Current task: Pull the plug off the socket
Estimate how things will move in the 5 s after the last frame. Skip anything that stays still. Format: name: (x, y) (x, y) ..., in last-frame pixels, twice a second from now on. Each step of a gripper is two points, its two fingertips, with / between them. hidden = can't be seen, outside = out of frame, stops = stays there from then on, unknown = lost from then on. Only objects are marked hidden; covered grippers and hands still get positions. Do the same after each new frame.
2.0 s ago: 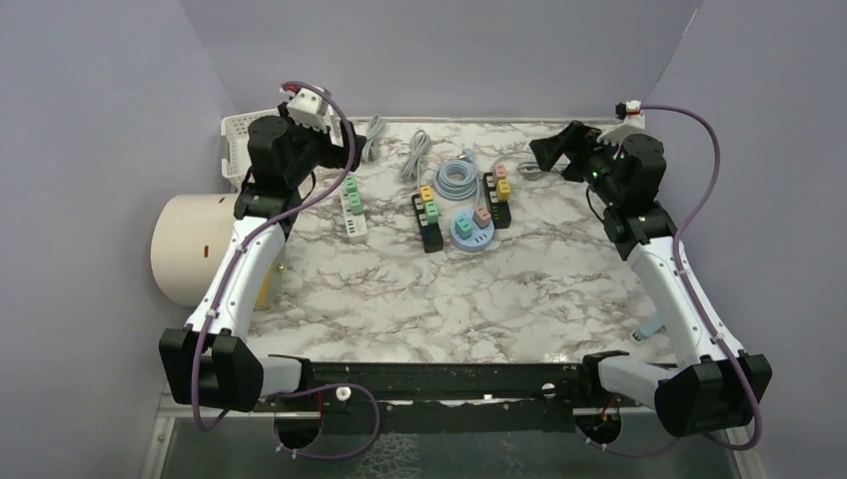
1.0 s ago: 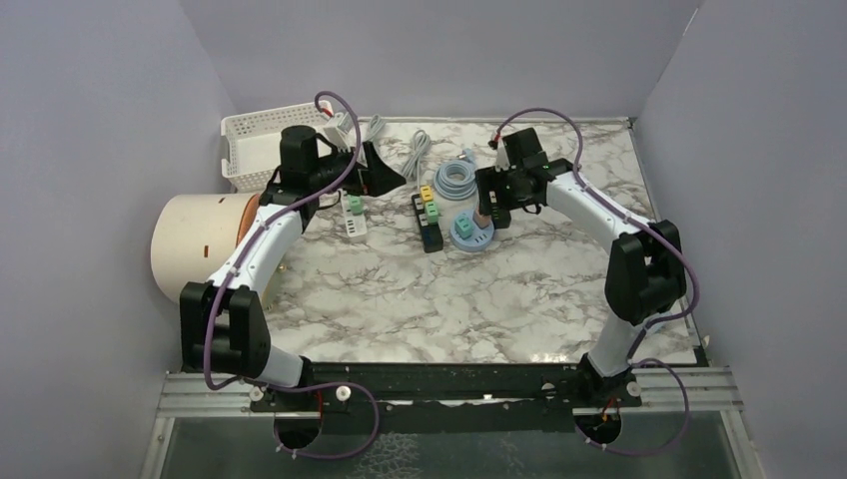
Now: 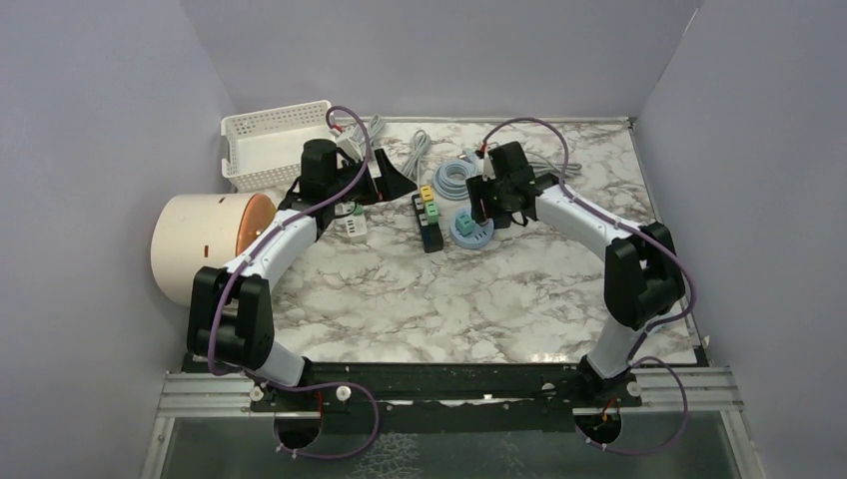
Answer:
round blue socket: (471, 232) (471, 232) (471, 230) (468, 224) (467, 222) (471, 218) (466, 198) (463, 190) (462, 189) (463, 186) (466, 182)
pink plug: (482, 217) (482, 217) (482, 217) hidden hidden hidden hidden hidden hidden hidden (483, 179)
teal plug: (463, 225) (463, 225) (463, 222) (461, 215) (461, 212) (465, 205) (461, 189) (458, 182) (457, 182) (459, 179) (465, 173)
robot's left gripper: (393, 190)/(417, 185) (393, 192)/(417, 187) (399, 194)/(423, 190) (406, 204)/(430, 197) (445, 223)/(470, 217) (448, 219)/(470, 216) (456, 221)/(479, 219) (465, 219)/(486, 217) (451, 216)/(473, 210) (458, 203)/(464, 200) (463, 193)/(469, 190)
robot's right gripper: (474, 215)/(495, 209) (472, 209)/(492, 202) (474, 217)/(489, 211) (475, 216)/(484, 213) (473, 211)/(482, 210) (476, 206)/(485, 205) (474, 198)/(483, 198) (469, 189)/(477, 189) (468, 188)/(477, 188) (469, 186)/(478, 186) (486, 173)/(494, 173)

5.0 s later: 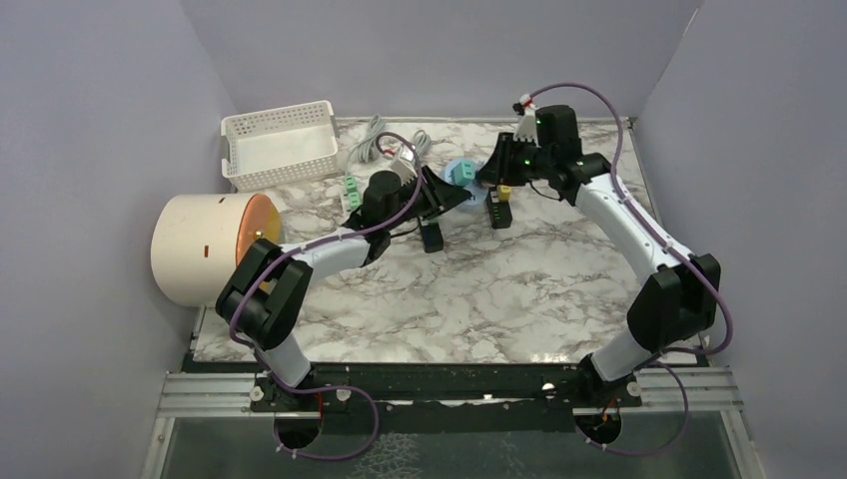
round blue socket: (464, 183) (495, 172) (506, 151) (420, 128) (435, 98) (433, 110) (432, 117) (432, 125) (437, 132) stops
pink plug: (482, 179) (513, 177) (526, 169) (515, 169) (471, 222) (457, 268) (463, 259) (469, 249) stops
teal plug: (463, 173) (490, 166) (501, 143) (426, 116) (446, 89) (443, 102) (443, 109) (442, 117) (449, 125) (453, 133) (453, 133)
black strip with pink and yellow plugs: (496, 198) (506, 200) (517, 201) (528, 200) (529, 199) hidden hidden (531, 198) stops
coiled blue cable: (466, 185) (503, 192) (525, 188) (477, 185) (472, 175) stops
robot's left gripper: (461, 195)/(467, 192) (482, 185)/(489, 184) (488, 158)/(494, 157) (411, 127)/(419, 126) (423, 96)/(432, 97) (422, 107)/(430, 110) (422, 113)/(430, 116) (418, 121)/(426, 124) (435, 136)/(445, 139) stops
robot's right gripper: (481, 175)/(489, 175) (510, 183)/(517, 184) (517, 177)/(525, 176) (509, 181)/(513, 174) (473, 230)/(479, 227) (461, 276)/(465, 271) (469, 270)/(473, 263) (471, 225)/(498, 201) (458, 142)/(480, 160) (464, 123)/(468, 144) (455, 128)/(456, 136)

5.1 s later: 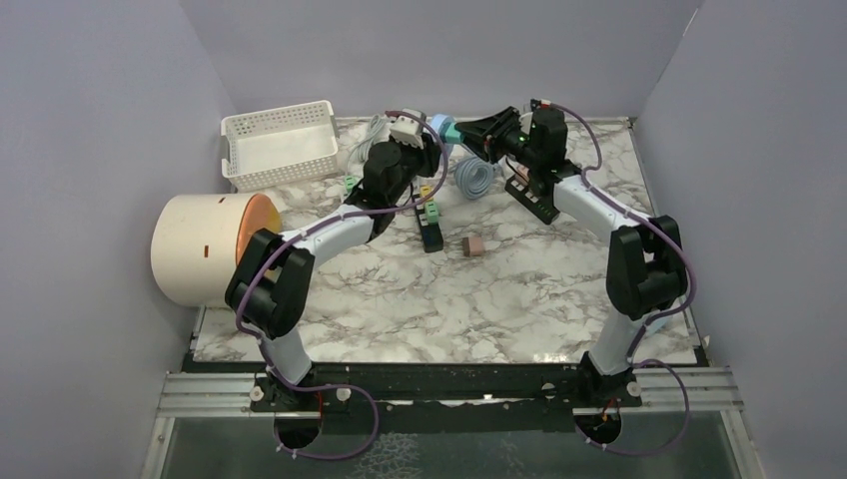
round blue socket: (439, 135) (472, 128) (416, 128) (413, 131) (406, 142) (394, 160) stops
teal plug: (453, 132) (486, 131) (508, 140) (500, 205) (487, 262) (476, 262) (480, 258) stops
coiled blue cable: (474, 177) (483, 175) (467, 163) stops
robot's left gripper: (431, 140)/(442, 143) (453, 132)/(464, 136) (407, 124)/(418, 125) (397, 122)/(408, 123) (389, 123)/(420, 127) (367, 120)/(402, 121) (358, 125)/(394, 126) (355, 161)/(389, 158) (348, 161)/(382, 158) (354, 176)/(386, 172) (396, 205)/(421, 198)
robot's right gripper: (456, 128)/(457, 136) (495, 127)/(496, 135) (515, 137)/(519, 142) (508, 244)/(514, 246) (489, 257)/(493, 261) (476, 257)/(481, 260) (478, 231)/(494, 237) (428, 204)/(448, 198) (425, 210)/(442, 204) (429, 216)/(436, 214) (429, 201)/(437, 198)

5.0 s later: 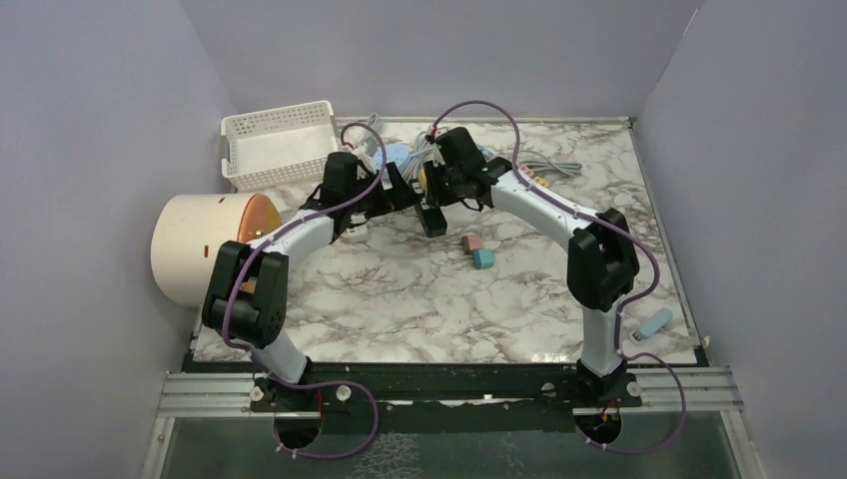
black power strip: (426, 208) (427, 203) (428, 198) (427, 205) (419, 200) (415, 197) (413, 197) (412, 197) (410, 196) (421, 197) (429, 197)
green plug: hidden hidden hidden (457, 166) (477, 253) (475, 286) (479, 278) (483, 265) stops
yellow plug: (425, 177) (429, 172) (435, 168) (437, 179) (430, 173) (428, 172) (427, 173) (426, 173) (425, 172) (439, 176) (447, 175)
robot's left gripper: (395, 204)/(420, 197) (414, 220)/(436, 212) (433, 209)/(438, 206) (429, 222)/(434, 217) (422, 214)/(427, 209) (416, 212)/(422, 208) (413, 213)/(420, 209) (413, 213)/(419, 209) (410, 211)/(417, 208) (420, 213)/(428, 211) (429, 213)/(438, 211)
robot's right gripper: (429, 202)/(437, 199) (434, 195)/(442, 193) (435, 190)/(443, 189) (466, 145)/(474, 144) (483, 267)/(489, 267) (477, 293)/(481, 296) (486, 281)/(490, 286) (482, 265)/(486, 270) (481, 245)/(500, 256) (489, 190)/(511, 195) (453, 173)/(474, 177)

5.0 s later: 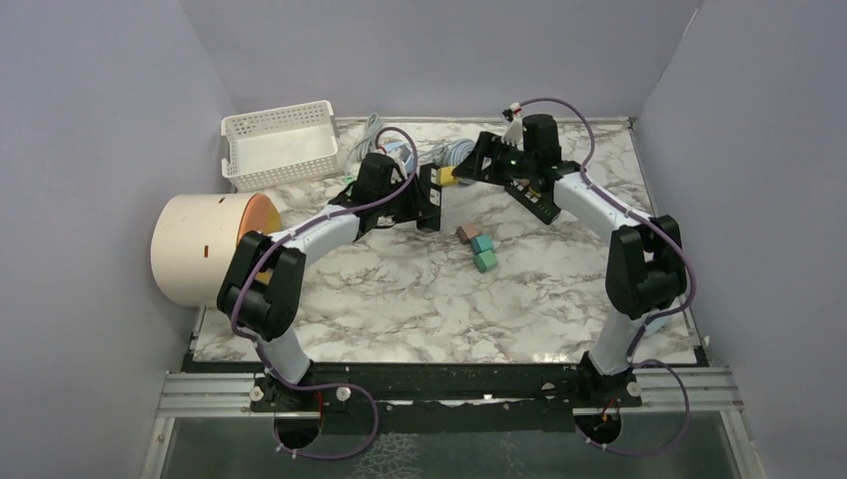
black power strip: (429, 197) (432, 195) (433, 185) (433, 184) (410, 183) (400, 169) (397, 186) stops
yellow plug: (447, 175) (451, 175) (454, 167) (460, 165) (458, 169) (443, 218) (435, 249) stops
robot's left gripper: (429, 213)/(438, 211) (430, 214)/(439, 212) (429, 201)/(437, 199) (429, 199)/(438, 197) (410, 196)/(419, 194) (393, 180)/(413, 174) (368, 147)/(399, 139) (331, 166)/(362, 155) (310, 189)/(338, 171) (308, 195)/(332, 174) (308, 196)/(333, 175)
robot's right gripper: (454, 173)/(474, 178) (444, 175)/(450, 177) (451, 161)/(456, 163) (456, 162)/(463, 164) (453, 165)/(460, 165) (439, 216)/(444, 214) (430, 248)/(435, 247) (424, 241)/(441, 236) (368, 198)/(389, 187) (343, 203)/(365, 194) (344, 209)/(361, 202)

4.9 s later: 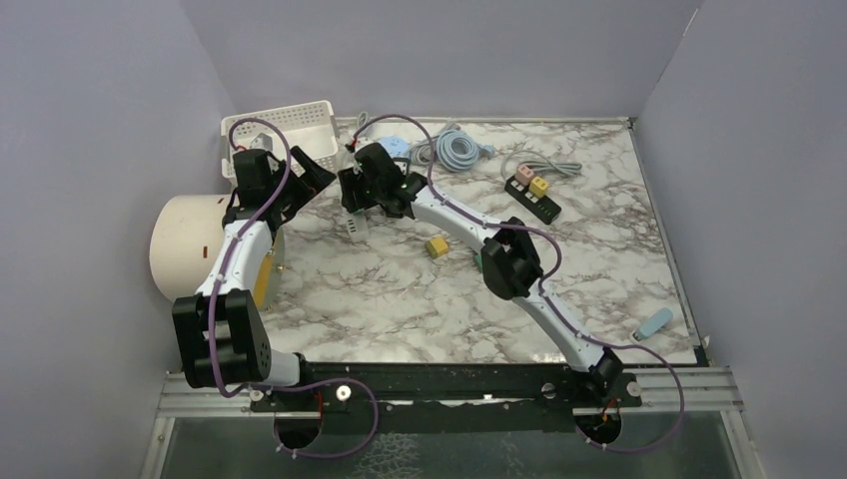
white power strip: (351, 212) (355, 216) (372, 205) (378, 203) (376, 208) (368, 214) stops
green plug: hidden (363, 204) (380, 192) (387, 188) (390, 189) (429, 173) (450, 260) (445, 263) stops
green plug: hidden (355, 189) (370, 177) (376, 173) (378, 177) (371, 185) stops
robot's left gripper: (308, 196)/(333, 175) (314, 197)/(338, 177) (349, 212)/(372, 193) (355, 201)/(373, 184) (366, 193)/(371, 187) (358, 203)/(364, 197) stops
robot's right gripper: (343, 205)/(361, 198) (360, 207)/(369, 205) (378, 184)/(386, 183) (376, 194)/(384, 193) (380, 191)/(389, 190) (421, 165)/(428, 165) (446, 268)/(453, 270) (433, 264)/(439, 268) (428, 254)/(435, 257) (435, 264)/(441, 268) (424, 253)/(439, 264)

